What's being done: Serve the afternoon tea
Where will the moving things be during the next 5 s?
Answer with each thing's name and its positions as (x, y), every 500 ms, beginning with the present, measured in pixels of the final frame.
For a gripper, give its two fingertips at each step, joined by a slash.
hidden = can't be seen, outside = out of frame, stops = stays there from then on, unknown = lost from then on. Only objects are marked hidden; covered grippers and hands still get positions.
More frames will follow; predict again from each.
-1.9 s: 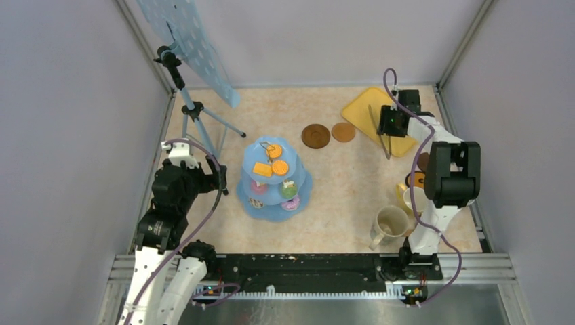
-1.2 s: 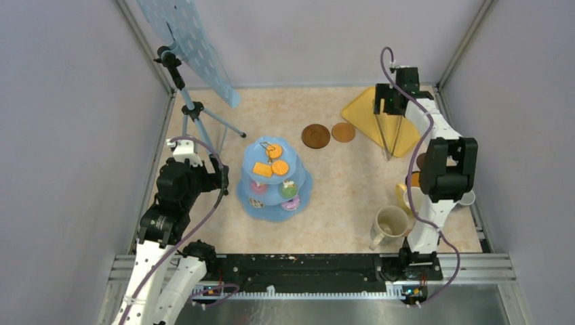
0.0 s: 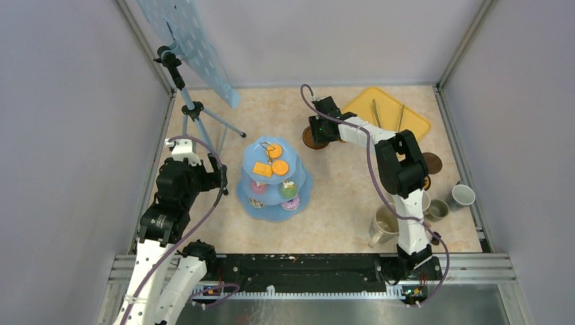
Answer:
large brown wooden coaster: (315, 137) (319, 148) (320, 159) stops
large beige mug: (389, 225) (389, 225) (389, 225) (389, 225) (389, 225) (387, 224) (379, 208) (343, 161) (327, 146) stops
robot's right gripper: (315, 143)/(324, 141) (323, 158)/(332, 155) (330, 158)/(342, 154) (368, 154)/(393, 159) (397, 205)/(417, 216) (393, 218)/(405, 225) (394, 213)/(395, 214) (352, 148)/(353, 148) (336, 137)/(338, 137) (335, 139)/(336, 139) (332, 143)/(333, 143)

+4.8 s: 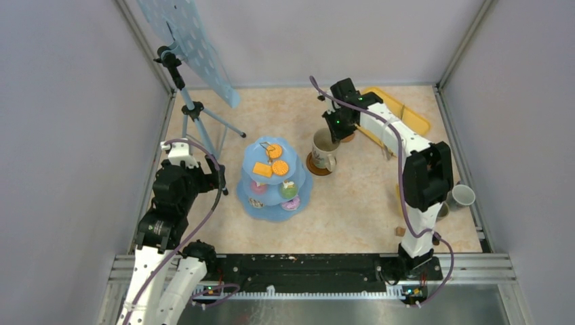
light brown cork coaster: (343, 132) (343, 132) (343, 132) (343, 132) (345, 136) (348, 142) (352, 156) (353, 162) stops
robot's right gripper: (334, 141)/(335, 140) (328, 142)/(334, 138) (362, 100)/(376, 102) (350, 122)/(355, 124) (343, 130)/(347, 131) (347, 146)/(351, 147) (348, 163)/(353, 164) (350, 167)/(357, 168) (391, 142)/(415, 156) (414, 160)/(419, 189) (421, 177)/(418, 198)

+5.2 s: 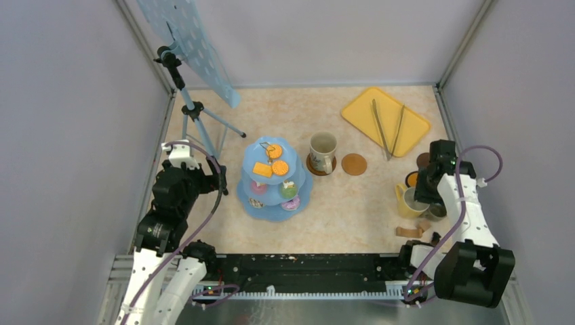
yellow mug: (412, 201) (412, 198) (408, 183) (379, 152) (363, 144) (361, 152) (359, 154) stops
robot's right gripper: (420, 182)/(417, 197) (415, 191)/(414, 192) (399, 171)/(400, 171) (371, 156)/(372, 155) (357, 144)/(357, 144) (353, 152)/(354, 152) (351, 155)/(352, 155) (351, 157)/(352, 156) (352, 157)/(353, 157) (351, 159)/(351, 158) (348, 159)/(352, 156)

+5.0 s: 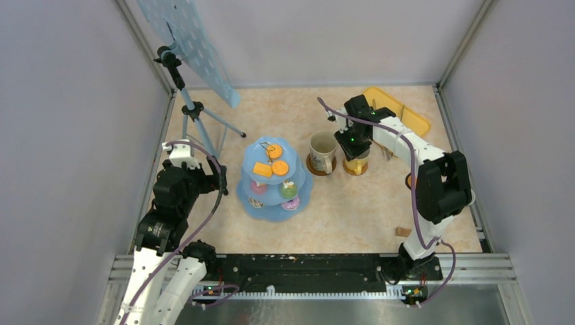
orange coaster with black rim: (418, 181) (418, 181) (418, 181) (418, 181) (418, 181) (412, 181) (402, 180) (392, 180) (377, 182) (364, 185) (361, 187)
robot's right gripper: (348, 159)/(352, 156) (344, 156)/(360, 145) (370, 142)/(400, 138) (403, 172)/(427, 188) (412, 159)/(432, 176) (417, 165)/(435, 180) (388, 173)/(407, 186) (388, 168)/(406, 176) (375, 173)/(390, 178) (361, 187)/(375, 193) (372, 175)/(378, 179)

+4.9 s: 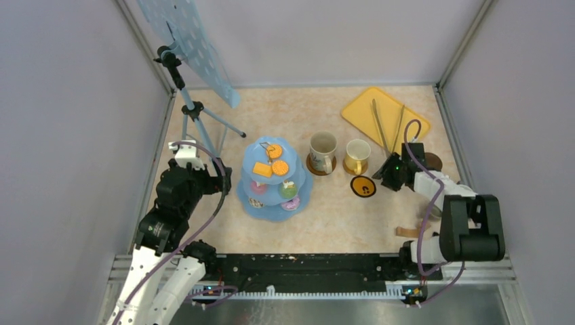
orange coaster with black rim: (363, 186) (347, 201) (335, 211) (328, 213) stops
blue-grey mug with white inside: (460, 198) (460, 198) (460, 198) (460, 198) (460, 198) (460, 198) (460, 198) (459, 196) (413, 144) (353, 150) hidden
robot's right gripper: (374, 177)/(381, 183) (349, 197)/(353, 200) (342, 205)/(347, 209) (379, 150)/(402, 160) (460, 168)/(474, 192) (455, 176)/(463, 198) (454, 182)/(457, 191) (454, 185)/(454, 186) (425, 138)/(426, 139) (346, 168)/(346, 167) (340, 216)/(340, 215)

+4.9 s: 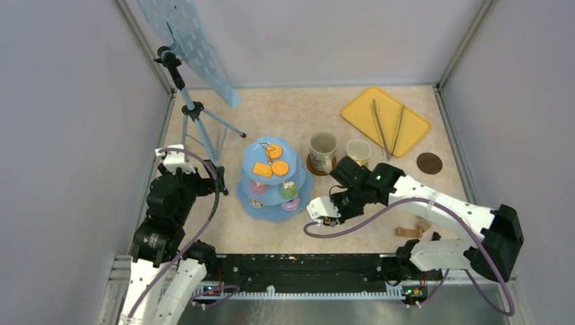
dark walnut coaster: (429, 162) (429, 162) (429, 162) (429, 162) (429, 162) (429, 162) (429, 162) (429, 162) (429, 162) (409, 177) (384, 192)
robot's right gripper: (340, 215)/(339, 214) (338, 216)/(338, 215) (335, 217)/(334, 216) (341, 225)/(327, 209) (341, 201)/(342, 171) (410, 126)/(439, 134) (410, 146)/(425, 163) (408, 147)/(420, 161) (411, 150)/(421, 161) (398, 172)/(408, 183) (365, 191)/(376, 199)

